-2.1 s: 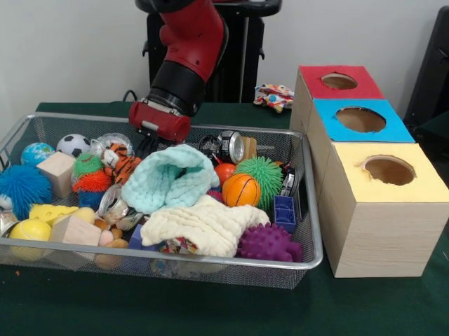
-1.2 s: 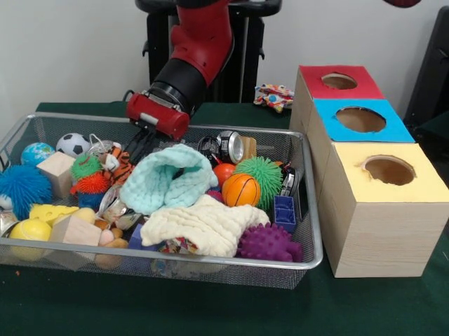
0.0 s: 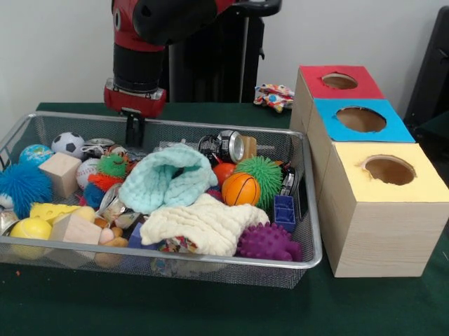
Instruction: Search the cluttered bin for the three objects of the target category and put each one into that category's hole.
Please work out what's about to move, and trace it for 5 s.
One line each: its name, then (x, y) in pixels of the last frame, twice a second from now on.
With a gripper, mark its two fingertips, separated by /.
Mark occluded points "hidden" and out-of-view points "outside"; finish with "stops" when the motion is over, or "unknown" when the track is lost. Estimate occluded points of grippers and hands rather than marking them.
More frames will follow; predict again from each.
crushed clear plastic bottle: (130, 159) (136, 158) hidden hidden (125, 153) (125, 136) (117, 108) (119, 94) (156, 100) (198, 98) (230, 90)
plush tiger toy: (122, 161) (126, 161) (125, 159) (127, 159) (132, 155) (147, 157) (148, 160) (135, 159) stops
crushed black can: (221, 148) (233, 148) stops
gripper: (130, 145)/(130, 145) (150, 161)/(130, 157) (142, 176)/(122, 172) (132, 177)/(125, 176) (135, 174)/(128, 173) (135, 157)/(127, 156) (129, 127)/(120, 125) (123, 113)/(114, 112) (168, 117)/(160, 118) (211, 113)/(203, 116) (244, 96)/(236, 99)

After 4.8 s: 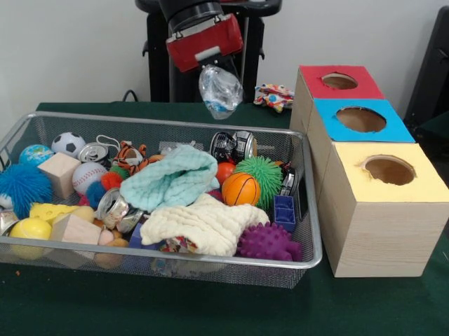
crushed clear plastic bottle: (220, 92) (245, 88) (233, 90) (185, 86) (192, 98) (223, 103) (259, 94) (275, 76) (292, 58) (310, 60) (318, 66)
gripper: (233, 104)/(225, 107) (258, 94)/(250, 96) (234, 107)/(227, 106) (188, 104)/(180, 102) (191, 116)/(183, 114) (225, 117)/(217, 116) (264, 109)/(256, 108) (276, 89)/(268, 88) (293, 71)/(286, 71) (311, 76)/(305, 76) (317, 83)/(310, 83)

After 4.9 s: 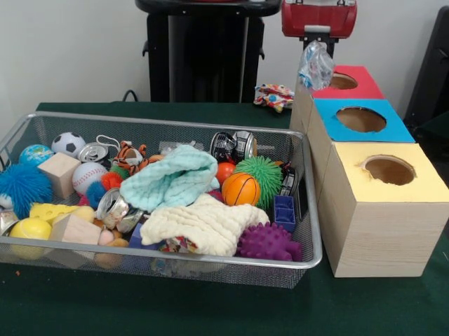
crushed clear plastic bottle: (316, 66) (326, 66) (341, 65) (353, 73) (364, 87) (372, 94) (377, 105) (376, 112) (376, 117) (376, 119) (367, 116)
gripper: (319, 83)/(313, 83) (332, 80)/(325, 80) (341, 82)/(335, 82) (358, 97)/(351, 97) (364, 109)/(357, 108) (374, 113)/(367, 113) (375, 127)/(369, 128) (375, 128)/(368, 128) (376, 133)/(370, 134) (375, 133)/(368, 133) (367, 129)/(360, 130)

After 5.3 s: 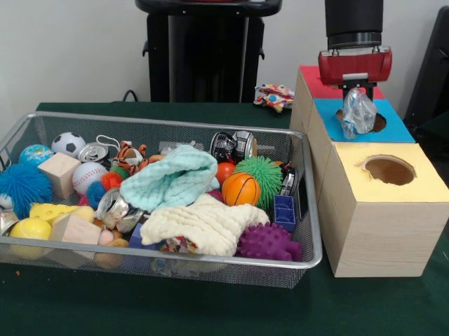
crushed clear plastic bottle: (358, 113) (348, 105) (344, 104) (341, 107) (344, 113) (371, 125) (413, 140) (434, 145) hidden hidden hidden
wooden three-hole sorting box: (366, 171) (366, 171) (366, 171) (366, 171) (366, 171) (370, 170) (377, 167) (366, 171) stops
gripper: (360, 126)/(353, 127) (349, 120)/(343, 120) (347, 118)/(341, 119) (347, 120)/(341, 120) (352, 125)/(346, 126) (375, 142)/(370, 143) (436, 151)/(432, 151) outside outside outside (437, 131)/(437, 131)

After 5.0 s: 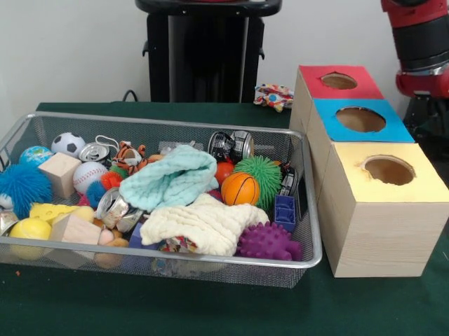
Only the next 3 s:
gripper: (437, 131)/(437, 131) (402, 136)/(402, 136) (405, 128)/(405, 128) (402, 109)/(402, 109) (347, 107)/(347, 107) (295, 135)/(295, 135) (273, 176)/(273, 176)

